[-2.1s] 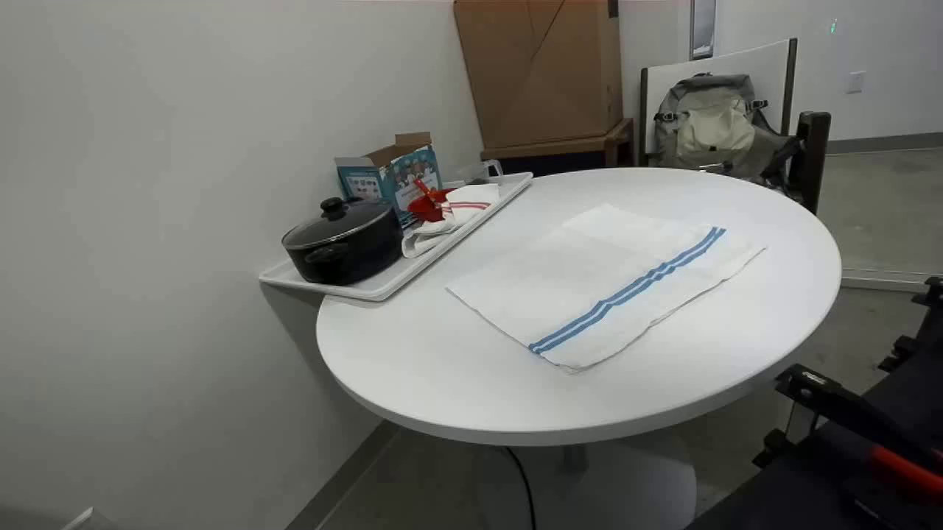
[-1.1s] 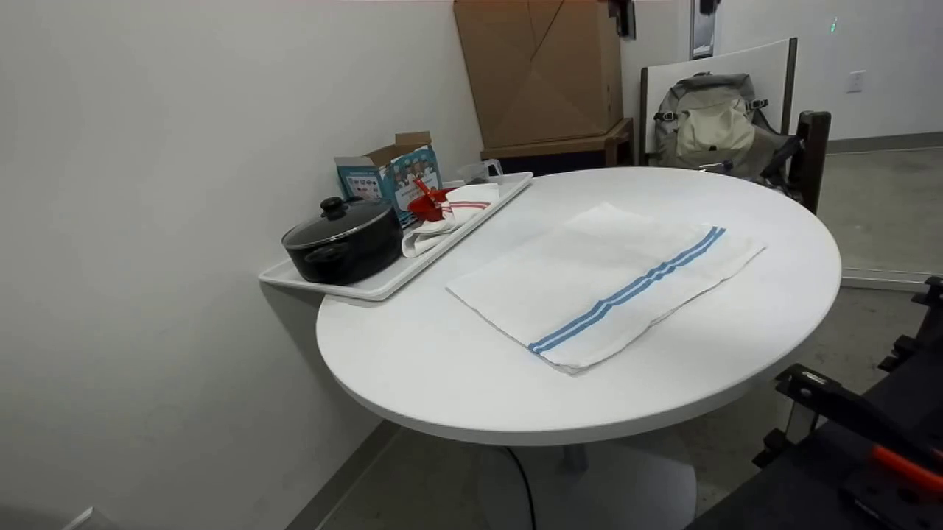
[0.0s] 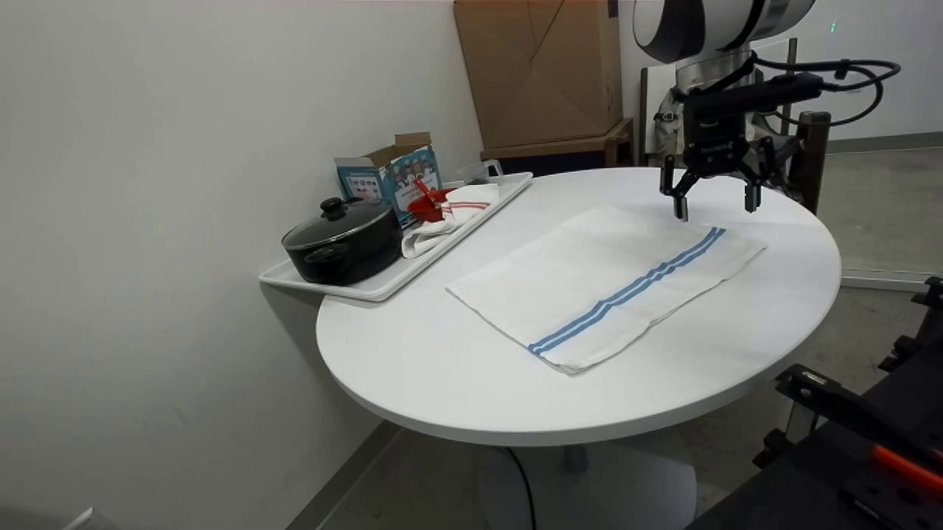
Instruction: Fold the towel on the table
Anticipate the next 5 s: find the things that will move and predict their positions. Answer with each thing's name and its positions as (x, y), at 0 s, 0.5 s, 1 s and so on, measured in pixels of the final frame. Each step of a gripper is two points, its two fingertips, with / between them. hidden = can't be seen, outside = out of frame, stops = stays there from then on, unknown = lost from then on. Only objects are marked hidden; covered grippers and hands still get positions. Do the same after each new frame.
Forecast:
white towel with blue stripes: (604, 284) (604, 284) (609, 283) (616, 281) (618, 279) (624, 271) (632, 263) (626, 273) (615, 291) (601, 311) (597, 316)
gripper: (749, 211)/(687, 222) (769, 218)/(706, 229) (791, 233)/(739, 241) (767, 237)/(753, 240) (758, 234)/(749, 235) (736, 185)/(727, 186) (718, 164)/(710, 165) (660, 218)/(652, 219) (626, 256)/(619, 259) (609, 266)/(604, 269) (600, 242)/(595, 244)

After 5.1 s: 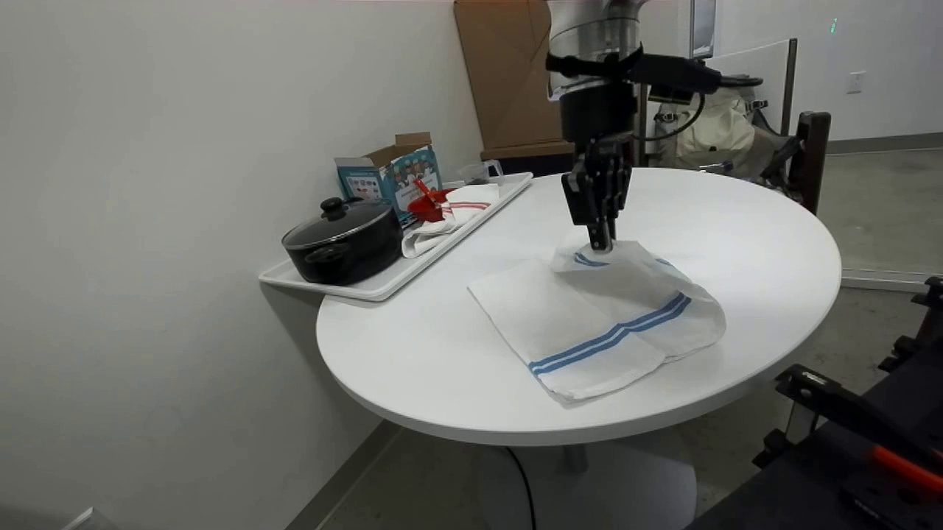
white towel with blue stripes: (597, 317) (607, 331) (610, 333) (610, 333) (610, 333) (610, 333) (610, 333) (610, 333) (619, 319) (632, 298) (645, 277)
gripper: (605, 250)/(601, 253) (675, 327)/(673, 333) (695, 331)/(682, 359) (671, 313)/(641, 344) (633, 305)/(594, 330) (581, 299)/(541, 327) (561, 340)/(514, 379) (560, 394)/(523, 442) (555, 418)/(544, 434) (567, 363)/(561, 368) (600, 264)/(593, 266)

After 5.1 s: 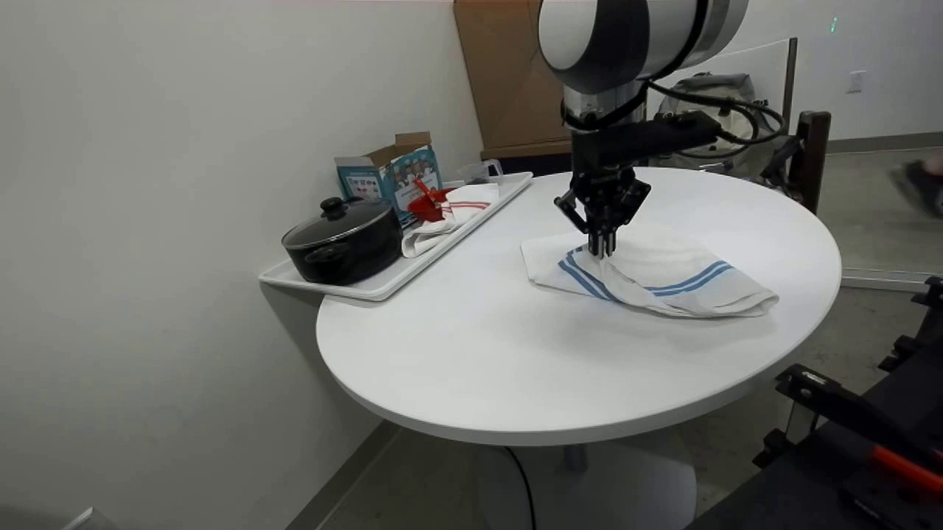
white towel with blue stripes: (647, 274) (645, 272) (645, 265) (666, 257) (697, 265) (712, 283) (720, 288) stops
gripper: (603, 257)/(596, 259) (601, 226)/(595, 227) (610, 229)/(603, 230) (688, 186)/(682, 185) (763, 240)/(756, 238) (778, 311)/(770, 310) (788, 326)/(745, 325) (807, 301)/(737, 305) (797, 237)/(729, 245) (750, 184)/(688, 192) (705, 182)/(651, 189)

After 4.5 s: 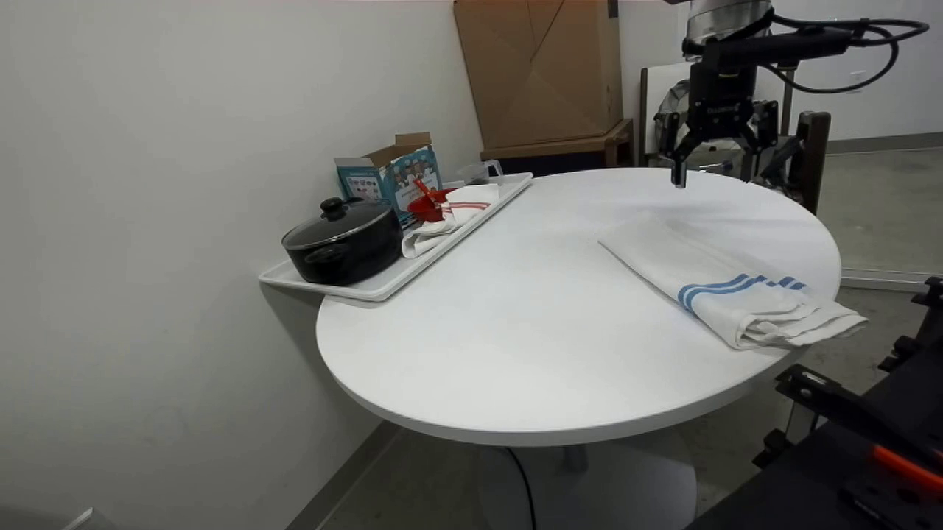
white towel with blue stripes: (722, 284) (722, 284) (722, 284) (722, 284) (722, 284) (719, 279) (701, 264) (673, 240) (656, 225) (662, 231) (686, 239)
gripper: (746, 182)/(685, 190) (702, 183)/(649, 190) (680, 188)/(630, 195) (678, 211)/(630, 218) (673, 231)/(639, 236) (655, 231)/(649, 232) (641, 212)/(635, 213) (623, 179)/(618, 180) (600, 156)/(595, 157) (608, 184)/(604, 186) (646, 203)/(641, 206)

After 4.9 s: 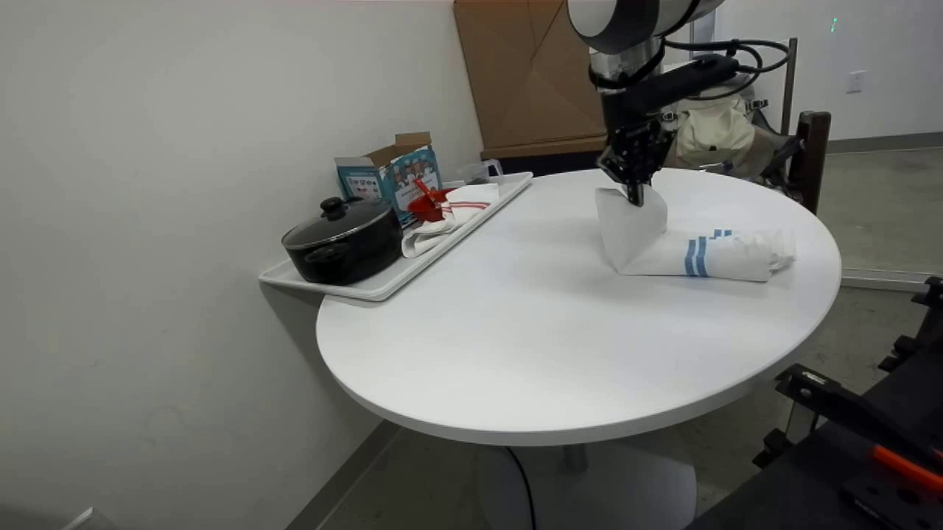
white towel with blue stripes: (682, 240) (712, 234) (732, 230) (735, 228) (716, 226) (660, 223) (599, 218) (630, 227) (694, 242) (718, 244) (722, 243)
gripper: (642, 202)/(637, 205) (665, 194)/(661, 196) (694, 172)/(691, 174) (682, 168)/(679, 171) (651, 170)/(649, 172) (599, 172)/(597, 174) (543, 166)/(540, 169) (578, 186)/(577, 188) (709, 225)/(711, 228) (779, 221)/(798, 238) (783, 213)/(799, 236)

